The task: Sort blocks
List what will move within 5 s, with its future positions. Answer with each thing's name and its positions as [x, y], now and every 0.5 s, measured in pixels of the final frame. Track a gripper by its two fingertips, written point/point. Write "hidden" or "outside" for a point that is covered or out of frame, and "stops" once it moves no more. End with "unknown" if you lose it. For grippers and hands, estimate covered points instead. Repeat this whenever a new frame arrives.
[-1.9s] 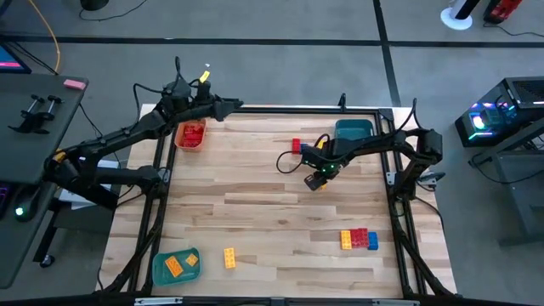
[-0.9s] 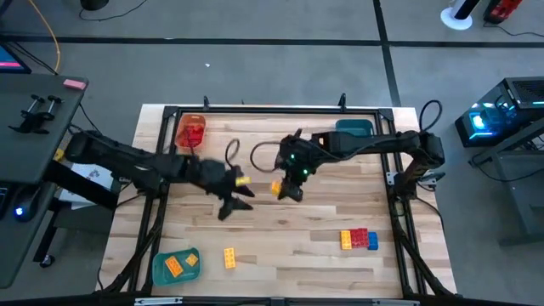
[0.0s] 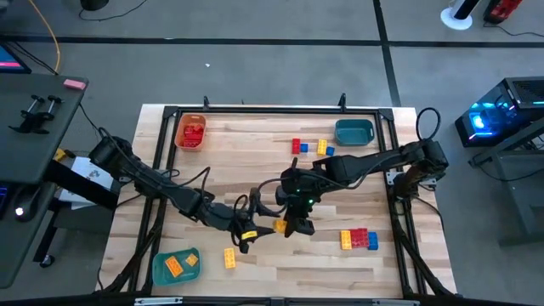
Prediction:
yellow block: [280, 226] [273, 229] [243, 240] [212, 251] [189, 266] [179, 268] stops
robot's left gripper: [280, 218]/[277, 231] [280, 225]/[276, 236] [273, 234]/[271, 238] [211, 248]/[210, 252] [175, 259]/[175, 263] [179, 264]/[179, 268] [177, 262]/[176, 274] [208, 246]/[208, 260] [226, 263]/[228, 274] [242, 261]/[242, 261] [233, 265]/[233, 265]
robot's right gripper: [285, 225]/[285, 225] [277, 227]/[277, 227] [272, 220]/[272, 216] [278, 207]/[277, 198] [282, 206]/[280, 196] [302, 213]/[300, 203] [321, 224]/[318, 213] [346, 223]/[346, 212] [358, 243]/[361, 234] [350, 255]/[349, 248] [347, 244]/[347, 244]

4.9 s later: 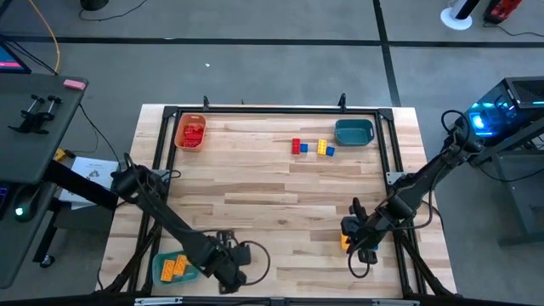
yellow block: hidden hidden [230, 259] hidden hidden hidden hidden hidden hidden hidden [191, 246]
robot's left gripper: [237, 263]/[237, 263] [232, 268]/[232, 268] [228, 256]/[228, 256] [236, 227]/[236, 227] [243, 205]/[243, 205] [238, 222]/[238, 222] [228, 209]/[224, 215] [236, 209]/[226, 218] [234, 207]/[224, 216] [230, 215]/[227, 219] [206, 222]/[205, 227]
robot's right gripper: [347, 244]/[347, 244] [343, 241]/[343, 241] [338, 236]/[338, 236] [336, 235]/[336, 235] [330, 234]/[330, 234] [324, 238]/[324, 238] [307, 219]/[307, 219] [297, 196]/[297, 196] stops

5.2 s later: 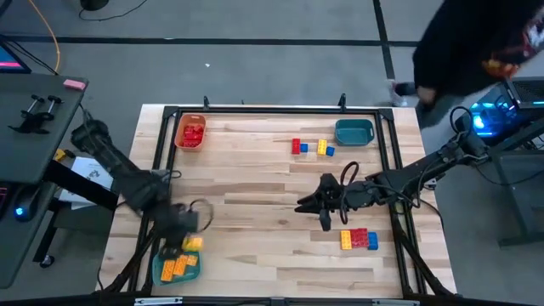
yellow block: [191, 246] [191, 256] [190, 267] [190, 273] stops
yellow block: [346, 240] [346, 240] [346, 240] [346, 240] hidden hidden hidden [322, 242] [322, 238] stops
robot's left gripper: [184, 242]/[183, 248] [165, 268]/[164, 278] [183, 247]/[180, 263] [247, 186]/[247, 199] [267, 191]/[265, 204] [268, 191]/[266, 204] [267, 194]/[266, 206] [266, 198]/[265, 210] [267, 194]/[265, 207] [267, 194]/[264, 207] [267, 189]/[267, 201]
robot's right gripper: [297, 203]/[297, 203] [296, 199]/[296, 199] [295, 201]/[295, 201] [302, 234]/[302, 234] [354, 243]/[354, 243] [349, 230]/[349, 230] [336, 234]/[336, 234] [316, 231]/[316, 231] [326, 240]/[327, 240] [324, 245]/[335, 238] [324, 247]/[334, 241]

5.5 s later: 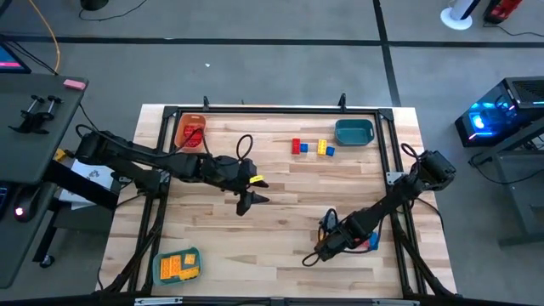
yellow block: [322, 235] [292, 236] [280, 220] [268, 217] [257, 214] [246, 212] [197, 249] [176, 269] stops
robot's left gripper: [268, 187]/[269, 199] [278, 198]/[271, 211] [276, 210]/[270, 220] [275, 216]/[268, 225] [273, 220]/[271, 222] [249, 209]/[247, 212] [192, 254]/[191, 258] [180, 259]/[179, 269] [197, 223]/[196, 236] [239, 182]/[239, 192] [250, 168]/[253, 175]
robot's right gripper: [331, 246]/[332, 246] [298, 238]/[298, 237] [285, 221]/[285, 221] [274, 219]/[274, 219] [272, 220]/[272, 220] [276, 209]/[278, 202] [272, 196]/[274, 187] [274, 198]/[276, 188] [282, 188]/[287, 179] [316, 141]/[323, 135] [328, 131]/[328, 131]

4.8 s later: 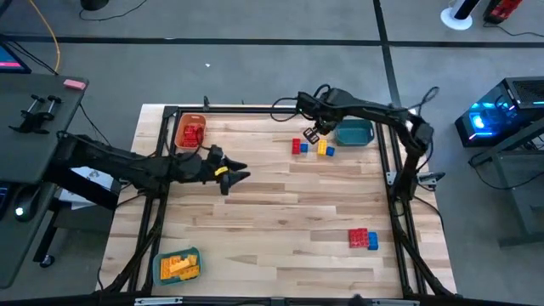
yellow block: [322, 147] [324, 147] [327, 149] [317, 173] [299, 210] hidden hidden hidden hidden [286, 224] [283, 233]
robot's left gripper: [247, 167]/[250, 174] [249, 163]/[253, 169] [248, 161]/[252, 167] [249, 164]/[253, 170] [250, 166]/[253, 174] [250, 167]/[253, 174] [249, 202]/[246, 209] [236, 221]/[236, 221] [236, 219]/[236, 219] [251, 228]/[250, 229] [269, 219]/[264, 227]
robot's right gripper: [326, 128]/[327, 128] [328, 133]/[328, 133] [329, 141]/[329, 141] [317, 161]/[317, 161] [301, 199]/[301, 199] [300, 232]/[300, 232] [292, 230]/[290, 221] [294, 228]/[289, 218] [295, 225]/[291, 219] [293, 220]/[293, 220] [291, 230]/[291, 230]

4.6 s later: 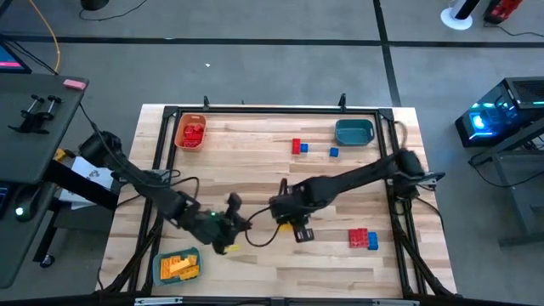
yellow block: [179, 266] [179, 266] [179, 266] [179, 266] [179, 266] hidden [179, 266] [180, 260] [180, 255] stops
yellow block: [286, 224] [282, 235] [271, 236] [265, 235] [258, 230] [225, 247] [186, 268] [174, 271] stops
robot's left gripper: [252, 224]/[252, 227] [270, 221]/[264, 229] [272, 228]/[266, 236] [272, 231]/[267, 237] [269, 232]/[267, 234] [228, 230]/[227, 234] [182, 263]/[182, 267] [174, 265]/[173, 275] [189, 248]/[187, 262] [246, 194]/[250, 205] [274, 198]/[275, 210]
robot's right gripper: [293, 221]/[293, 221] [289, 231]/[289, 231] [278, 232]/[278, 232] [271, 230]/[271, 230] [270, 227]/[270, 225] [275, 213]/[276, 204] [272, 203]/[273, 194] [272, 203]/[273, 194] [277, 208]/[277, 199] [328, 225]/[331, 216] [377, 240]/[382, 233]

